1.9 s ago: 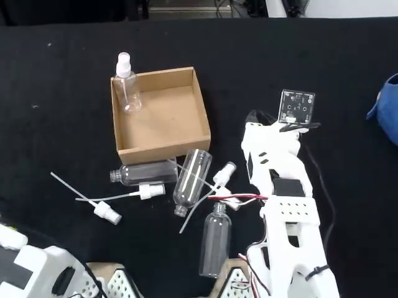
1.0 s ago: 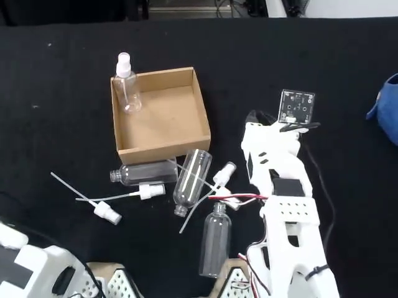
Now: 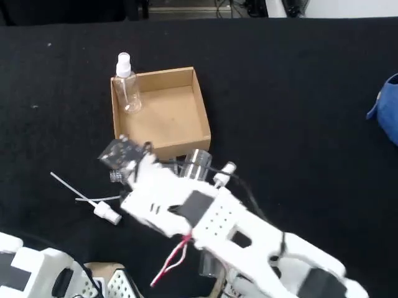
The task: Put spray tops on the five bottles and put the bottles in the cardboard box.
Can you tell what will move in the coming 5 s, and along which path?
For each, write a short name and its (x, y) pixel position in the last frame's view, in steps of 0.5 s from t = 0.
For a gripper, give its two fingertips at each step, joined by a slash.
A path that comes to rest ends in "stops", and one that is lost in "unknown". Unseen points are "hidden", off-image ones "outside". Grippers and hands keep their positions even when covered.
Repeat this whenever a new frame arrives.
clear plastic bottle: hidden hidden hidden hidden hidden (53, 183) (106, 166) (132, 159) (130, 160) (128, 161) (127, 161)
left gripper: outside outside outside outside outside (36, 163)/(72, 161) (94, 144)/(130, 148) (117, 141)/(153, 147) (115, 142)/(151, 148) (113, 143)/(148, 150) (112, 143)/(147, 150)
right gripper: (127, 181)/(148, 145) (110, 203)/(131, 167) (99, 215)/(113, 193) (100, 209)/(108, 198) (138, 188)/(148, 179) (234, 153)/(247, 151) (311, 166)/(324, 171) (332, 190)/(343, 195) (329, 199)/(339, 198) (326, 208)/(336, 201) (324, 213)/(333, 204)

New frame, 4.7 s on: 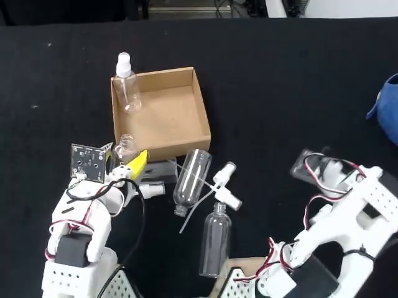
white spray top: hidden hidden (349, 213) (351, 224) (347, 228) (342, 236) (332, 227) (285, 158) (203, 67) (165, 28) (159, 25)
clear plastic bottle: (127, 161) (127, 161) (127, 161) (127, 161) (127, 161) (127, 161) (126, 161) (126, 156) (124, 138) (124, 136) (119, 129)
left gripper: (112, 143)/(147, 150) (112, 143)/(147, 150) (112, 143)/(147, 150) (112, 143)/(147, 150) (112, 143)/(147, 150) (111, 143)/(146, 150) (111, 143)/(146, 150) (111, 137)/(146, 143) (109, 118)/(145, 123) (107, 115)/(145, 120) (102, 106)/(142, 110)
right gripper: (325, 211)/(335, 202) (323, 215)/(332, 204) (324, 216)/(332, 206) (331, 213)/(342, 207) (328, 217)/(339, 209) (324, 223)/(334, 214) (317, 209)/(329, 202) (276, 143)/(293, 140) (188, 59)/(214, 54) (148, 19)/(178, 13) (142, 16)/(171, 9)

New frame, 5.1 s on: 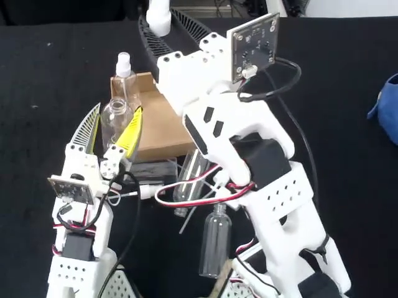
white spray top: (159, 25) (125, 34) (111, 40) (119, 53) (114, 90) (113, 102) (113, 102) (112, 103) (106, 96) (98, 81) (104, 76)
clear plastic bottle: (117, 126) (115, 126) (114, 125) (114, 125) (114, 125) (114, 126) (114, 126) (114, 127) (113, 123) (111, 111) (116, 105)
left gripper: (100, 103)/(141, 107) (97, 100)/(139, 104) (96, 99)/(138, 103) (96, 99)/(138, 103) (96, 99)/(138, 103) (96, 99)/(139, 103) (96, 99)/(139, 103) (96, 103)/(137, 106) (92, 99)/(132, 100) (87, 86)/(125, 83) (94, 81)/(129, 77)
right gripper: (141, 16)/(171, 9) (106, 29)/(138, 17) (91, 38)/(123, 25) (100, 54)/(132, 39) (111, 69)/(140, 49) (161, 58)/(174, 48) (243, 104)/(249, 102) (256, 123)/(261, 123) (252, 129)/(257, 129) stops

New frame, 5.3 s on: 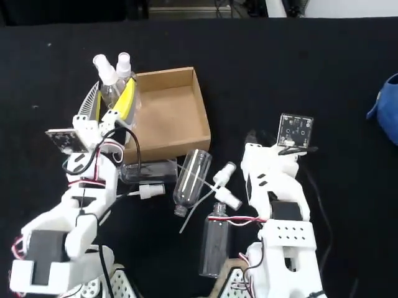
white spray top: (108, 75) (114, 79) (116, 82) (117, 86) (128, 91) (127, 103) stops
clear plastic bottle: (118, 104) (123, 109) (124, 111) (126, 114) (132, 118) stops
left gripper: (98, 81)/(132, 78) (105, 86)/(137, 84) (106, 89)/(138, 86) (108, 91)/(138, 88) (109, 92)/(152, 92) (107, 94)/(155, 96) (99, 93)/(150, 95) (92, 91)/(142, 92) (101, 105)/(124, 102) (114, 122)/(136, 122) (125, 129)/(146, 130)

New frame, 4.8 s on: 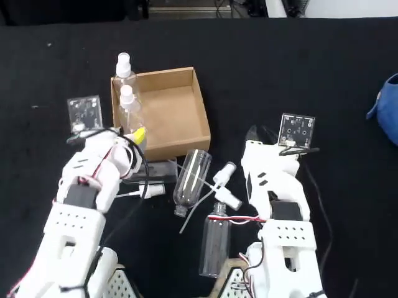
left gripper: (123, 127)/(144, 128) (127, 132)/(147, 134) (124, 129)/(144, 131) (120, 123)/(140, 123) (119, 121)/(139, 121) (126, 127)/(146, 129) (126, 121)/(146, 122) (127, 127)/(147, 129) (123, 125)/(143, 126) (108, 126)/(127, 126) (104, 126)/(123, 126)

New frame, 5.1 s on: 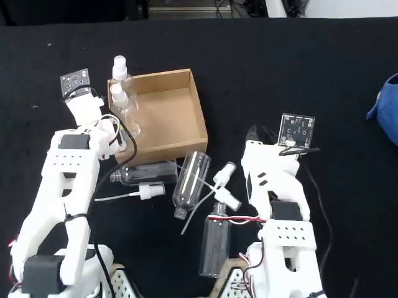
left gripper: (104, 126)/(123, 126) (130, 141)/(149, 145) (155, 139)/(172, 145) (156, 125)/(174, 131) (148, 117)/(166, 122) (143, 114)/(162, 118) (143, 114)/(162, 118) (147, 118)/(166, 122) (152, 122)/(170, 126) (148, 121)/(166, 125) (144, 120)/(162, 123)

